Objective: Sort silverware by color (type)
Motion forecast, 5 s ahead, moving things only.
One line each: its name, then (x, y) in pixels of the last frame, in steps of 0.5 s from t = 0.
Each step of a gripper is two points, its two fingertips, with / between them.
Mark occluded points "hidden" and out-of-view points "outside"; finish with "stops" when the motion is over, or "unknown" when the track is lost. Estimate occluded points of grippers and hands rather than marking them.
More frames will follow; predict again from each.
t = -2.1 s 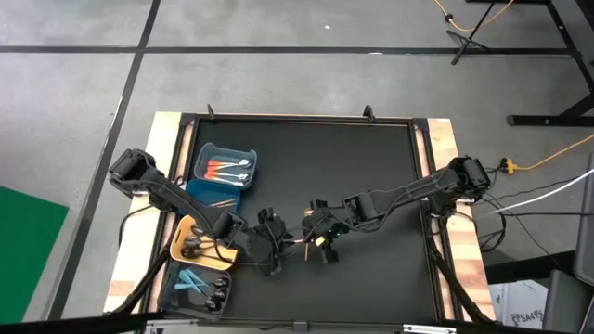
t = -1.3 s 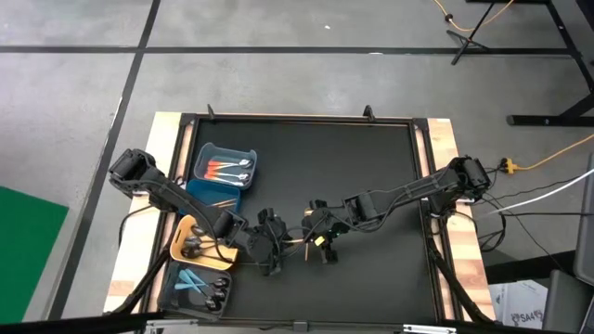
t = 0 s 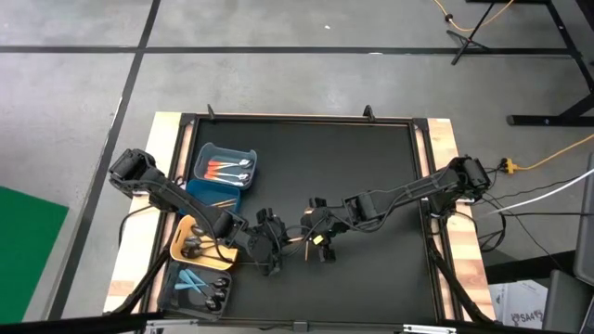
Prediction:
gold spoon: (298, 239) (299, 239) (294, 236) (286, 231) (258, 218) (231, 205) (212, 197) (209, 197) (208, 199) (212, 204) (213, 205)
left gripper: (291, 239)/(290, 243) (291, 239)/(290, 243) (287, 236)/(286, 240) (280, 231)/(280, 235) (257, 217)/(258, 220) (234, 202)/(235, 205) (218, 193)/(219, 196) (217, 193)/(217, 196) (215, 194)/(217, 199) (216, 196)/(219, 204) (217, 197)/(222, 208)
right gripper: (300, 234)/(303, 245) (315, 223)/(320, 235) (327, 215)/(330, 226) (335, 209)/(337, 219) (331, 213)/(333, 223) (327, 217)/(329, 227) stops

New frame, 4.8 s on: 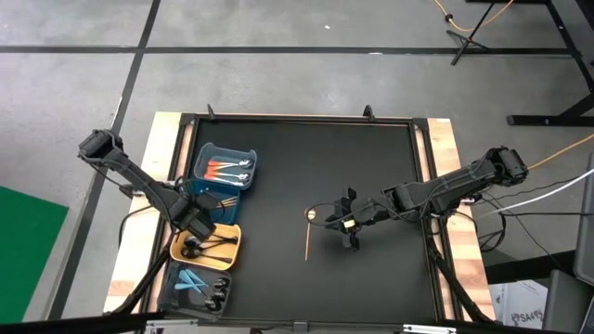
left gripper: (215, 196)/(220, 207) (222, 198)/(226, 209) (231, 203)/(236, 214) (239, 207)/(244, 219) (241, 207)/(246, 218) stops
right gripper: (324, 220)/(327, 229) (324, 220)/(327, 229) (324, 220)/(326, 229) (323, 217)/(325, 225) (321, 218)/(321, 223) (317, 226)/(314, 229) (314, 234)/(307, 235) (312, 239)/(302, 239) stops

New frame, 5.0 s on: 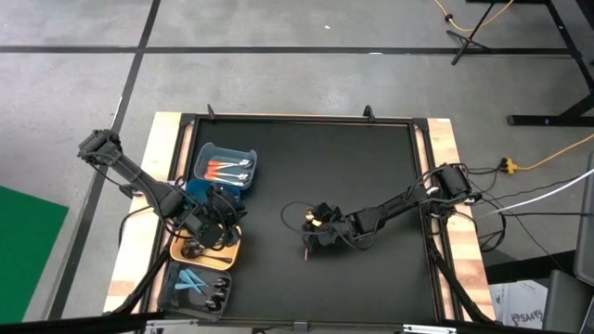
gold spoon: (307, 234) (307, 234) (308, 234) (309, 233) (309, 233) (309, 239) (314, 256) (317, 266) stops
left gripper: (241, 203)/(247, 214) (241, 203)/(247, 214) (241, 203)/(247, 214) (241, 203)/(247, 214) (241, 203)/(247, 214) (241, 203)/(247, 214) (242, 204)/(247, 214) (248, 207)/(252, 217) (275, 229)/(276, 236) (308, 251)/(306, 259) (329, 268)/(325, 276)
right gripper: (311, 240)/(303, 239) (309, 240)/(305, 239) (309, 238)/(305, 238) (310, 238)/(306, 238) (311, 237)/(307, 237) (310, 239)/(307, 239) (312, 251)/(309, 252) (315, 256)/(308, 260) (323, 243)/(322, 249) (339, 225)/(342, 232) (345, 219)/(348, 228)

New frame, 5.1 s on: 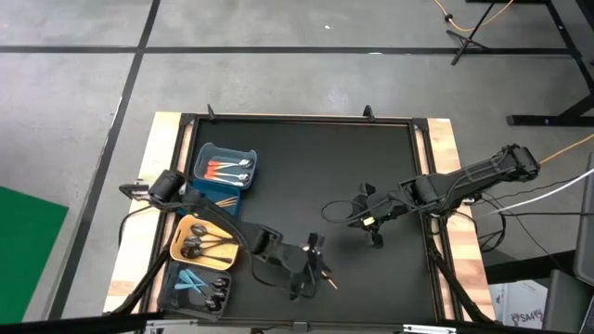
gold spoon: (317, 266) (317, 266) (317, 266) (317, 266) (316, 265) (313, 264) (310, 264) (299, 253) (276, 228) (257, 211) (241, 204)
left gripper: (332, 271)/(329, 279) (320, 260)/(315, 271) (319, 261)/(315, 269) (318, 262)/(315, 267) (315, 262)/(312, 266) (309, 260)/(307, 264) (303, 259)/(301, 263) (289, 248)/(287, 252) (261, 225)/(261, 229) (243, 209)/(243, 213) (233, 204)/(233, 207)
right gripper: (345, 218)/(348, 227) (345, 218)/(348, 227) (345, 218)/(348, 227) (345, 218)/(348, 227) (346, 218)/(348, 227) (347, 219)/(349, 228) (347, 220)/(350, 228) (352, 217)/(353, 225) (361, 209)/(362, 217) (367, 206)/(368, 214) (368, 208)/(370, 216)

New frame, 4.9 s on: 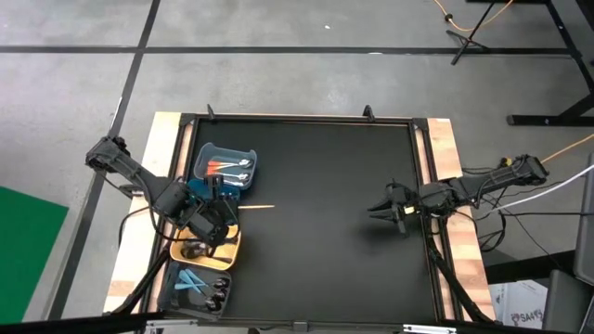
gold spoon: (247, 207) (218, 195) (212, 193) (211, 196) (212, 202) stops
left gripper: (238, 206)/(238, 210) (213, 195)/(213, 198) (204, 193)/(205, 197) (205, 196)/(206, 199) (204, 194)/(207, 203) (213, 193)/(216, 203) (230, 193)/(231, 201) (247, 193)/(246, 199) (240, 187)/(240, 193) (234, 182)/(234, 188) (232, 183)/(233, 190)
right gripper: (367, 210)/(368, 217) (373, 202)/(374, 210) (373, 199)/(375, 207) (373, 200)/(375, 208) stops

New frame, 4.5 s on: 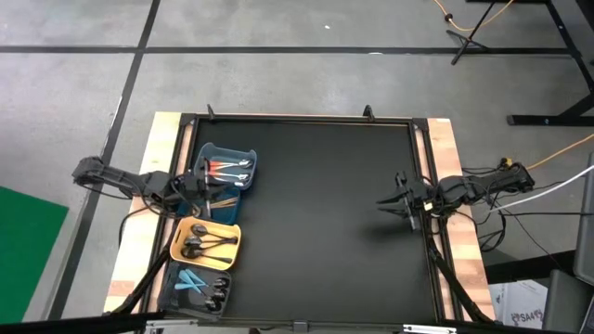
left gripper: (234, 182)/(234, 188) (232, 183)/(233, 190) (231, 184)/(232, 191) (231, 180)/(232, 188) (235, 174)/(236, 178) stops
right gripper: (376, 202)/(378, 210) (376, 203)/(378, 210) (377, 204)/(379, 211) (377, 201)/(379, 208) (372, 191)/(372, 197) stops

